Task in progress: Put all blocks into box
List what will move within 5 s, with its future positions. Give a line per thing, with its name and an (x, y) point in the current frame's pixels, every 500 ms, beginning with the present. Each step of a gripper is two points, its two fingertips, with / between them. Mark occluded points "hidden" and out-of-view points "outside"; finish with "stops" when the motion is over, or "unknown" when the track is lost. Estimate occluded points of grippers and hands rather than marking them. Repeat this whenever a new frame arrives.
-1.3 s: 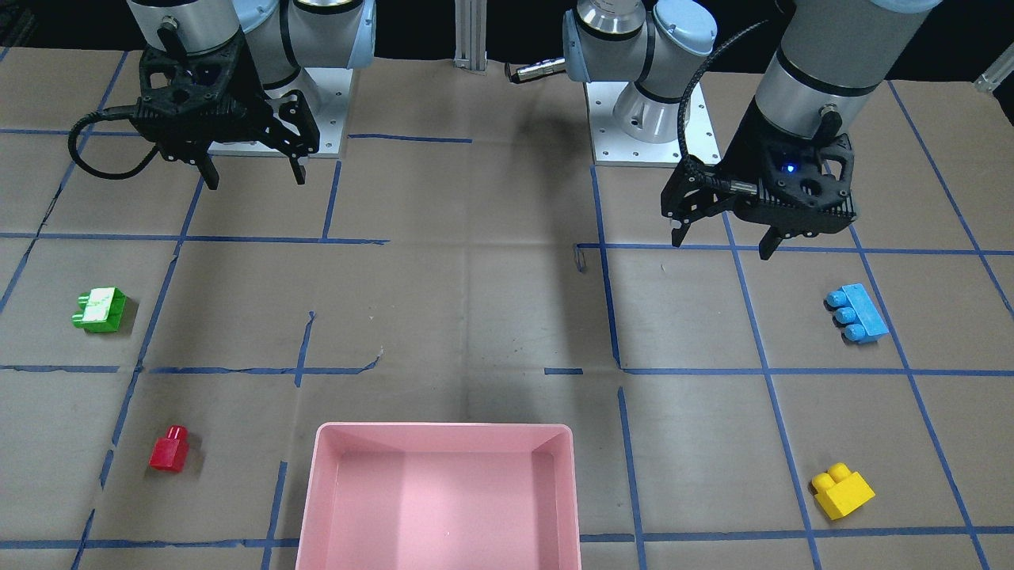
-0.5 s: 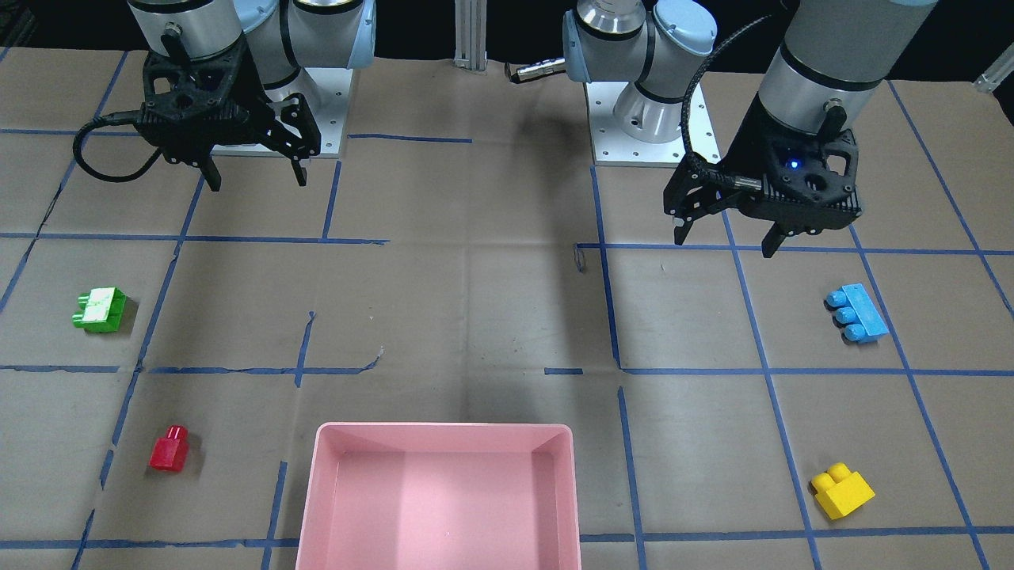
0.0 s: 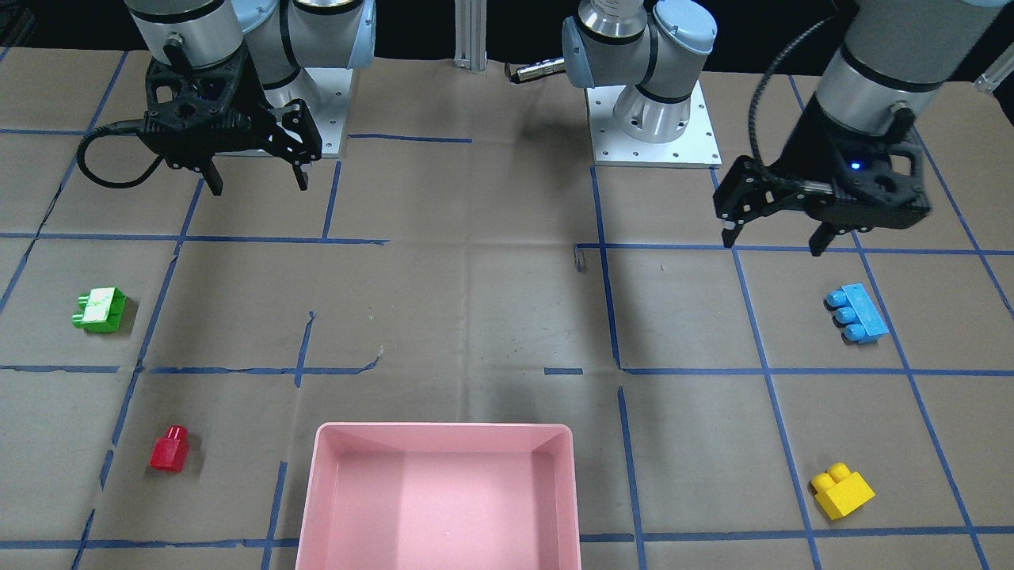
green block: (100, 310) (100, 310) (100, 310) (100, 310) (100, 310) (100, 310) (100, 310) (99, 311) (98, 312) (89, 315) (171, 395)
blue block: (856, 312) (856, 312) (856, 312) (856, 312) (856, 312) (856, 312) (856, 312) (856, 312) (859, 312) (872, 310) (885, 318)
robot's left gripper: (810, 253)/(731, 245) (963, 252)/(892, 249) (991, 241)/(932, 244) (950, 264)/(897, 270) (929, 304)/(884, 312) (902, 325)/(858, 333) (885, 323)/(843, 331) (878, 318)/(840, 325) (870, 320)/(845, 326) (883, 319)/(856, 324) (956, 304)/(924, 307)
robot's right gripper: (304, 188)/(226, 192) (302, 189)/(224, 194) (238, 197)/(157, 204) (103, 206)/(22, 209) (74, 252)/(1, 250) (99, 294)/(37, 296) (126, 302)/(68, 305) (129, 304)/(71, 307) (128, 307)/(75, 310) (115, 309)/(77, 311) (58, 339)/(10, 343)

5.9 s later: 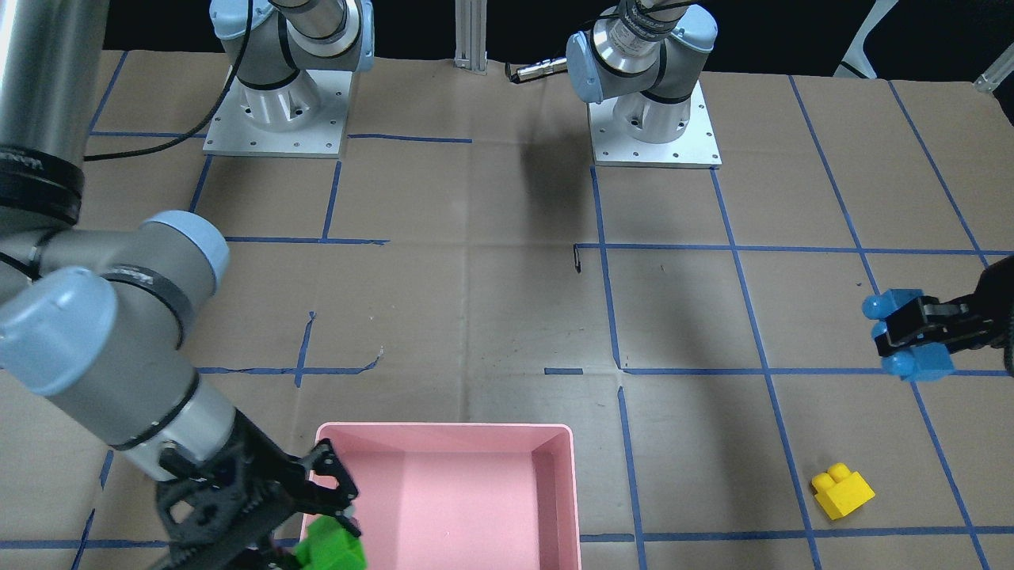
green block: (330, 548) (390, 548) (451, 548) (472, 548) stops
blue block: (908, 334) (789, 372) (671, 411) hidden hidden (512, 486) stops
robot's left gripper: (927, 349)/(881, 347) (822, 394)/(774, 394) (704, 429)/(655, 432) (567, 471)/(518, 479) (507, 511)/(454, 521) (538, 514)/(461, 529) (725, 504)/(647, 520) (911, 474)/(833, 470) (990, 474)/(909, 431) (963, 481)/(904, 415) (904, 492)/(854, 434)
robot's right gripper: (346, 528)/(296, 566) (442, 533)/(398, 568) (432, 493)/(365, 540) (290, 436)/(208, 469) (187, 424)/(104, 440) (180, 441)/(107, 450) (192, 443)/(130, 447) (205, 435)/(147, 438) (197, 443)/(145, 446) (188, 455)/(154, 457) (176, 454)/(151, 455)

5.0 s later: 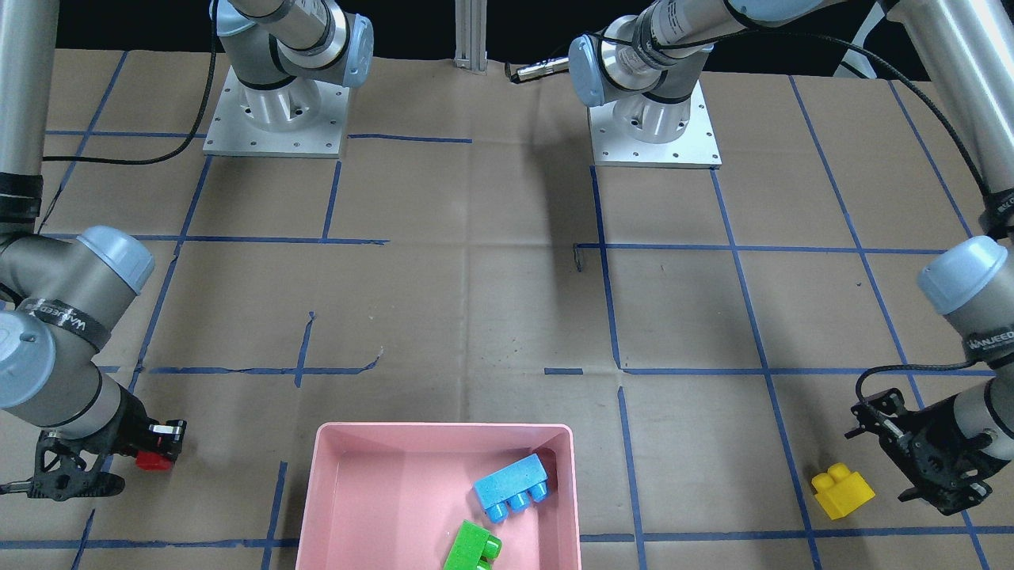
red block: (155, 451) (199, 416) hidden hidden hidden (431, 496) (420, 486) (412, 478) stops
yellow block: (841, 491) (841, 491) (841, 491) (840, 492) (867, 495) (888, 496) (854, 485) (795, 485) (673, 516) (551, 548) hidden
robot's left gripper: (901, 493)/(851, 435) (865, 505)/(819, 452) (866, 514)/(820, 461) (856, 512)/(819, 468) (863, 511)/(832, 476) (934, 506)/(891, 470) (960, 470)/(907, 452) (773, 471)/(723, 474) (592, 503)/(542, 518) (514, 535)/(467, 553) (530, 528)/(457, 549)
robot's right gripper: (175, 453)/(150, 454) (194, 421)/(166, 420) (345, 402)/(316, 399) (428, 466)/(400, 463) (461, 500)/(426, 498) (477, 511)/(404, 510) (449, 454)/(369, 458) (395, 276)/(320, 278) (344, 197)/(267, 195) (306, 205)/(232, 201) (295, 201)/(217, 198)

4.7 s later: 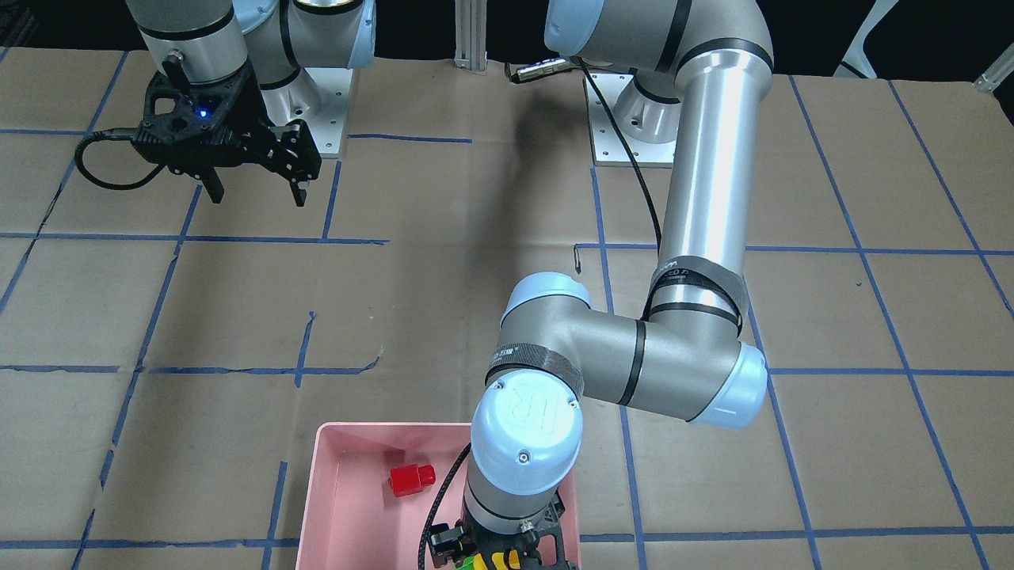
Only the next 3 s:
robot's left gripper: (515, 538)/(460, 557) (555, 504)/(478, 520) (691, 382)/(608, 382) (745, 260)/(664, 252) (761, 229)/(680, 220) stops
robot's right gripper: (301, 204)/(226, 201) (293, 200)/(215, 196) (295, 205)/(217, 201) (297, 220)/(220, 216) (290, 205)/(210, 201) (285, 177)/(202, 173) (284, 177)/(201, 173)

